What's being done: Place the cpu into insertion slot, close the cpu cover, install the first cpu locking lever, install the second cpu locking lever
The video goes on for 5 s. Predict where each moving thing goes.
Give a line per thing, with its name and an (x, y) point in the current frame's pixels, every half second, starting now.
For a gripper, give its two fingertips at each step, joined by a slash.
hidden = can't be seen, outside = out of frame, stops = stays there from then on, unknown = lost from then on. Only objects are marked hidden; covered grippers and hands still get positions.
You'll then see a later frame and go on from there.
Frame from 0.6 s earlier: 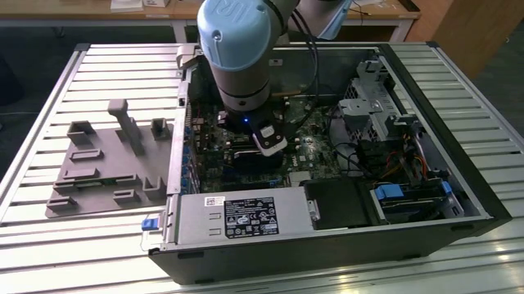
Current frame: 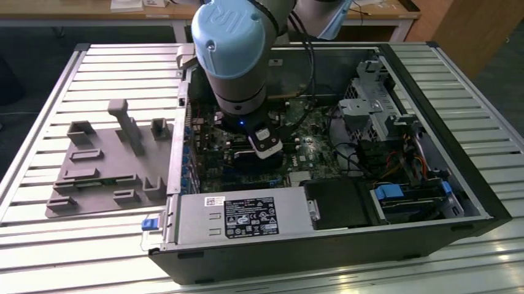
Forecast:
gripper: (250, 139)/(250, 139) (248, 140)/(248, 140) (247, 140)/(247, 140) (246, 139)/(246, 139) (246, 139)/(246, 139) (246, 137)/(246, 137) (246, 134)/(246, 134) (247, 133)/(247, 133) (252, 133)/(251, 133) (257, 134)/(257, 134) (261, 134)/(261, 134)

